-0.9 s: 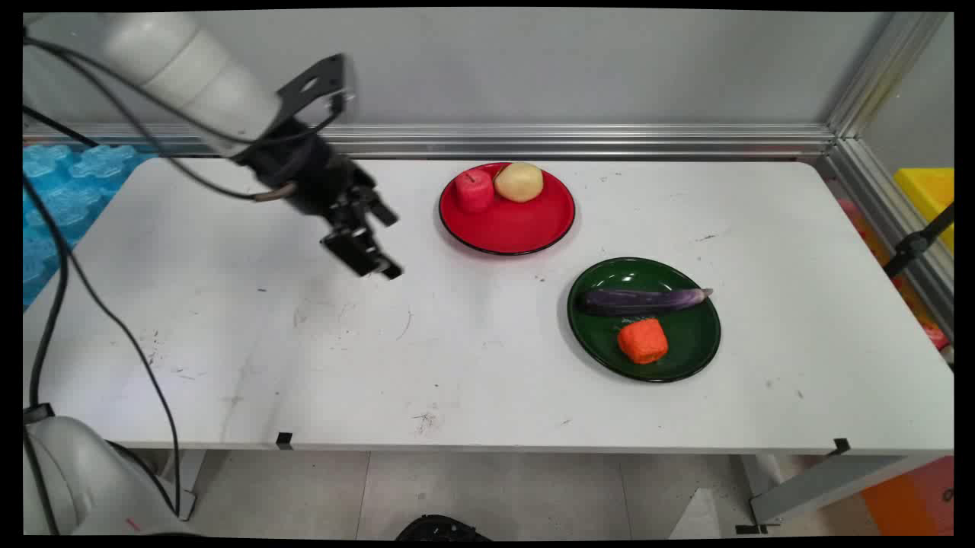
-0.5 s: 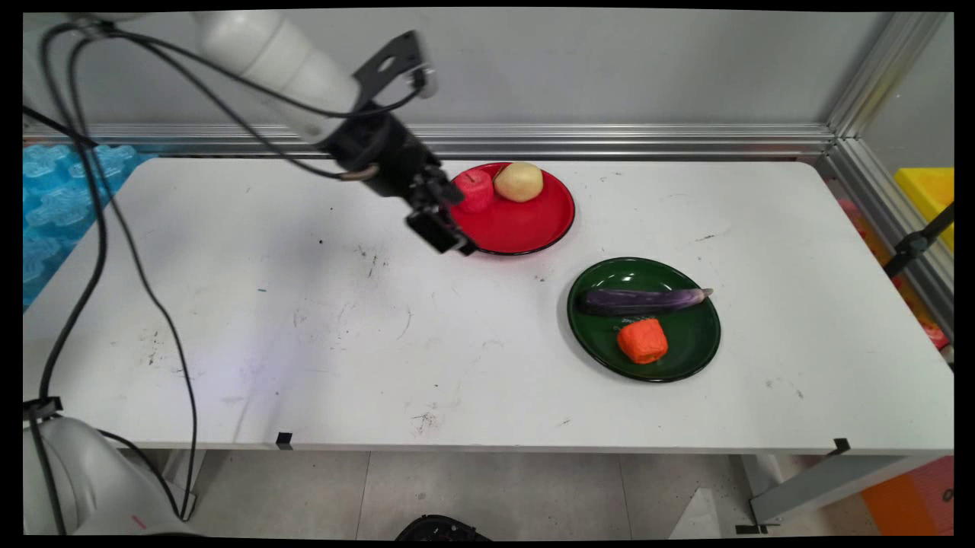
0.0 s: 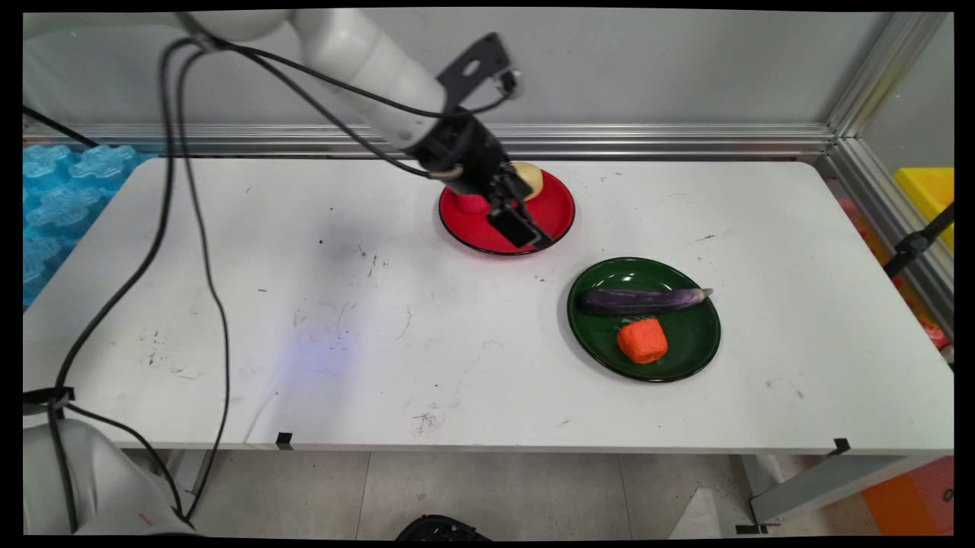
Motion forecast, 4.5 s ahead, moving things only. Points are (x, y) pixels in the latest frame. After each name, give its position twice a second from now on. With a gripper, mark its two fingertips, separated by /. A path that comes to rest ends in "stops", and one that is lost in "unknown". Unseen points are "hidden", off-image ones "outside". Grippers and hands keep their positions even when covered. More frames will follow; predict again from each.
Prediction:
purple eggplant: (641, 301) (641, 301) (641, 301) (641, 301) (641, 298) (642, 282) (616, 265) (571, 266) (532, 281) (492, 296)
robot gripper: (544, 247)/(529, 195) (594, 265)/(582, 213) (618, 294)/(607, 242) (621, 313)/(613, 265) (619, 311)/(615, 281) (615, 295)/(613, 272) (586, 278)/(585, 255) (543, 279)/(542, 256) (505, 293)/(504, 270) (467, 307)/(467, 284)

